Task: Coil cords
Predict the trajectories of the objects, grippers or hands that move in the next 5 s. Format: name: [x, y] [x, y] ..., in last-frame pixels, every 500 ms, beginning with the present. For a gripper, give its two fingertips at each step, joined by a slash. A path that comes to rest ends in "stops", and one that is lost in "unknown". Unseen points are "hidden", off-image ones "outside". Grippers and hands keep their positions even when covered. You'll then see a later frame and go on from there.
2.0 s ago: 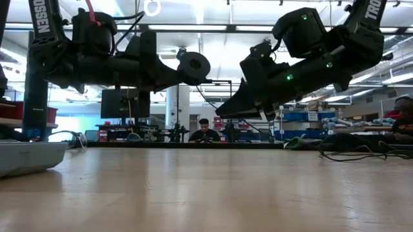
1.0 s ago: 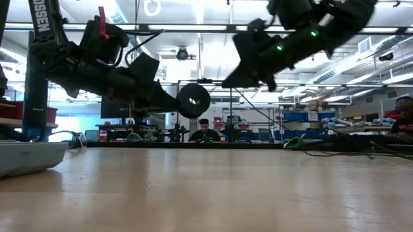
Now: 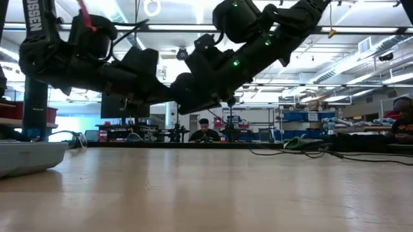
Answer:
black spool: [188, 90] [181, 89] [177, 89] [177, 87] [178, 87] [178, 95] [177, 92] [176, 88] [168, 84] stops
thin black cord: [303, 148] [296, 146] [292, 146] [291, 146] [297, 146] [302, 146] [292, 147] [281, 147] [272, 148] [264, 148] [261, 148]
robot's left gripper: [179, 96]/[179, 96] [169, 98]/[169, 98] [170, 98]/[170, 98] [170, 98]/[170, 98] [173, 83]/[173, 83] [168, 115]/[168, 115] [177, 114]/[177, 114] [173, 100]/[173, 100] [158, 96]/[158, 96] stops
robot's right gripper: [180, 112]/[182, 112] [205, 88]/[205, 89] [199, 114]/[202, 115] [204, 123]/[204, 123] [207, 138]/[207, 138] [200, 103]/[200, 103] [175, 90]/[175, 90] [175, 105]/[177, 105] [190, 113]/[192, 114] [196, 106]/[198, 107] [185, 85]/[187, 87]

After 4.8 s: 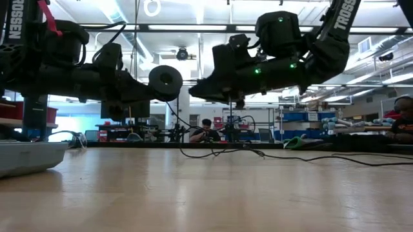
black spool: [165, 83] [165, 86] [165, 85] [168, 81] [167, 79] [157, 85] [165, 101] [170, 96] [177, 88] [177, 84] [178, 76]
robot's left gripper: [160, 94]/[160, 94] [161, 98]/[161, 98] [161, 98]/[161, 98] [164, 94]/[164, 94] [165, 92]/[165, 92] [151, 96]/[151, 96] [159, 114]/[159, 114] [165, 108]/[165, 108] [173, 101]/[173, 101] [174, 94]/[174, 94] [170, 79]/[170, 79]
robot's right gripper: [190, 91]/[192, 93] [185, 84]/[187, 87] [185, 78]/[187, 81] [184, 83]/[185, 86] [187, 91]/[187, 92] [190, 83]/[191, 83] [186, 81]/[188, 86] [189, 91]/[190, 94] [188, 89]/[189, 90] [188, 88]/[188, 88] [188, 87]/[188, 87]

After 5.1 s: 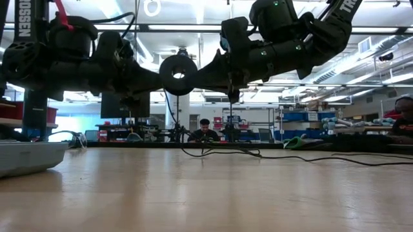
black spool: [179, 75] [180, 73] [181, 81] [172, 90] [168, 92] [167, 92] [168, 91] [170, 89] [171, 82] [172, 66] [175, 62]
robot's left gripper: [170, 78]/[170, 78] [172, 73]/[171, 73] [171, 84]/[171, 84] [163, 92]/[163, 92] [157, 94]/[157, 94] [158, 94]/[158, 94] [158, 94]/[158, 94] [160, 91]/[160, 91] [162, 84]/[162, 84] [163, 70]/[163, 70] [164, 69]/[164, 69]
robot's right gripper: [188, 87]/[188, 87] [188, 86]/[188, 86] [192, 90]/[193, 93] [209, 109]/[211, 111] [207, 109]/[209, 111] [206, 108]/[208, 110] [203, 102]/[205, 104] [201, 129]/[203, 130] [198, 121]/[200, 122] [197, 78]/[198, 79] [197, 79]/[199, 81]

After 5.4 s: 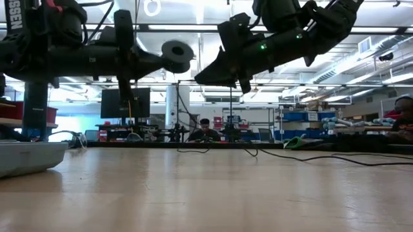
black spool: [177, 57] [181, 47] [192, 44] [192, 53] [192, 52] [192, 47] [192, 43] stops
robot's left gripper: [168, 60]/[168, 60] [172, 51]/[172, 51] [182, 48]/[182, 48] [183, 56]/[183, 56] [182, 57]/[182, 57] [182, 48]/[182, 48] [182, 47]/[182, 47] stops
robot's right gripper: [196, 80]/[198, 82] [193, 82]/[194, 84] [184, 90]/[186, 94] [189, 106]/[191, 108] [185, 98]/[187, 102] [188, 104]/[189, 105] [189, 105]/[190, 106] [188, 104]/[190, 106] [184, 92]/[186, 95] [184, 93]/[186, 96] [187, 102]/[187, 102]

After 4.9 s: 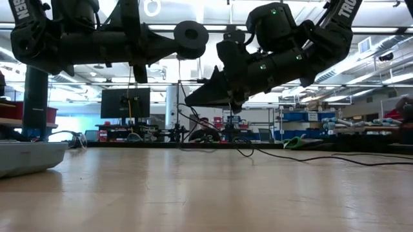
black spool: [191, 40] [192, 47] [191, 72] [189, 88] [192, 83] [188, 69] [174, 62] [168, 57] stops
thin black cord: [254, 139] [258, 142] [276, 132] [265, 133] [254, 135] [246, 134] [242, 134] stops
robot's left gripper: [182, 44]/[182, 44] [182, 50]/[182, 50] [181, 74]/[181, 74] [179, 88]/[179, 88] [182, 86]/[182, 86] [177, 70]/[177, 70] [160, 67]/[160, 67] [160, 64]/[160, 64] stops
robot's right gripper: [187, 102]/[188, 103] [200, 119]/[200, 119] [225, 84]/[225, 84] [205, 72]/[205, 72] [177, 68]/[177, 68] [183, 96]/[185, 97] [208, 102]/[209, 102] [193, 96]/[195, 97] [173, 88]/[177, 90] [169, 86]/[174, 91] [171, 93]/[175, 98]

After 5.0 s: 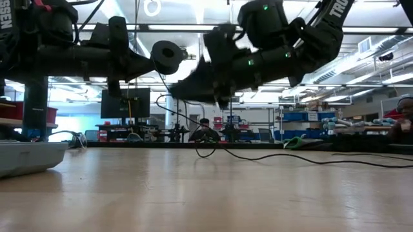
black spool: [166, 57] [173, 47] [173, 44] [169, 42] [165, 36] [162, 42] [161, 44] [162, 49] [164, 54] [165, 50] [178, 36]
thin black cord: [243, 133] [245, 131] [252, 132] [279, 134] [305, 125] [311, 124] [314, 125] [313, 127] [308, 125] [299, 137] [294, 138]
robot's left gripper: [159, 64]/[159, 64] [166, 54]/[166, 54] [167, 51]/[167, 51] [161, 45]/[161, 45] [160, 42]/[160, 42] [155, 50]/[155, 50] [153, 50]/[153, 50] [154, 55]/[154, 55] [156, 58]/[156, 58] [157, 59]/[157, 59] [170, 43]/[170, 43]
robot's right gripper: [171, 93]/[175, 98] [175, 104]/[178, 108] [183, 118]/[183, 118] [256, 135]/[256, 135] [310, 127]/[310, 127] [320, 120]/[321, 121] [336, 129]/[336, 129] [329, 126]/[331, 126] [320, 109]/[324, 110] [282, 59]/[286, 63] [226, 75]/[229, 80]

